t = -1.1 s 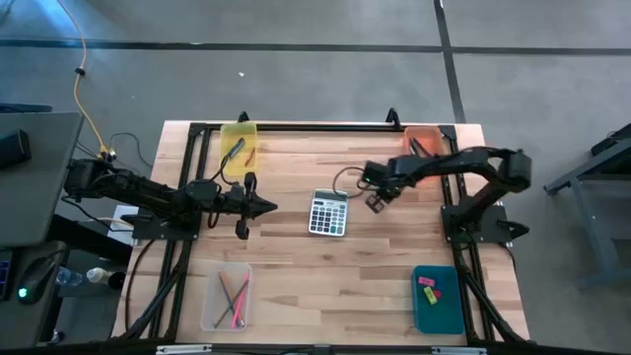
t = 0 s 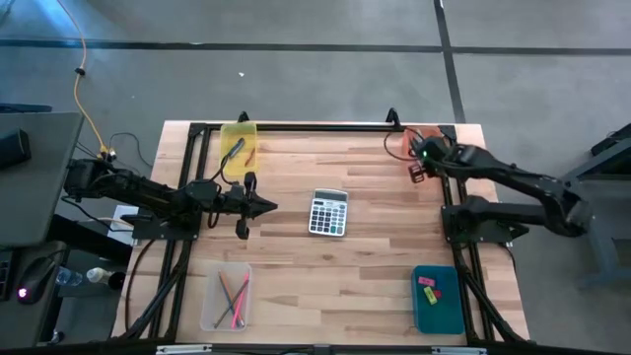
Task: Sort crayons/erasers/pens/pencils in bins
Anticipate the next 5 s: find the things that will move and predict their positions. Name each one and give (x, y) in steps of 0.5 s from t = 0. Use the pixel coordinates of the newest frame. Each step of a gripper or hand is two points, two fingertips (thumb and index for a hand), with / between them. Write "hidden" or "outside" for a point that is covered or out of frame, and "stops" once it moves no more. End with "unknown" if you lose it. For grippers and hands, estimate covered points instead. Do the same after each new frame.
robot's left gripper: (277, 207)/(277, 207) (277, 207)/(277, 207) (275, 206)/(275, 206) (262, 197)/(262, 197) (249, 186)/(249, 186) (243, 184)/(243, 184) (243, 184)/(243, 184) (241, 176)/(241, 176) (242, 174)/(242, 174) stops
robot's right gripper: (429, 167)/(430, 167) (427, 165)/(428, 164) (427, 166)/(432, 165) (421, 156)/(424, 155) (386, 161)/(386, 161) (390, 172)/(390, 172) (408, 175)/(408, 175) (402, 173)/(402, 173) stops

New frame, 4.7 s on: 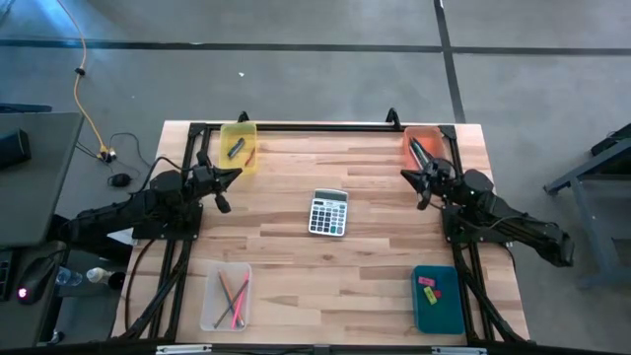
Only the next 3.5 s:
human hand: outside outside outside outside (0, 295)/(12, 291) (14, 318)/(22, 305) (11, 298)/(28, 278) (10, 286)/(33, 262)
robot's left gripper: (242, 170)/(242, 170) (242, 170)/(242, 170) (242, 170)/(242, 170) (242, 170)/(242, 170) (247, 185)/(247, 185) stops

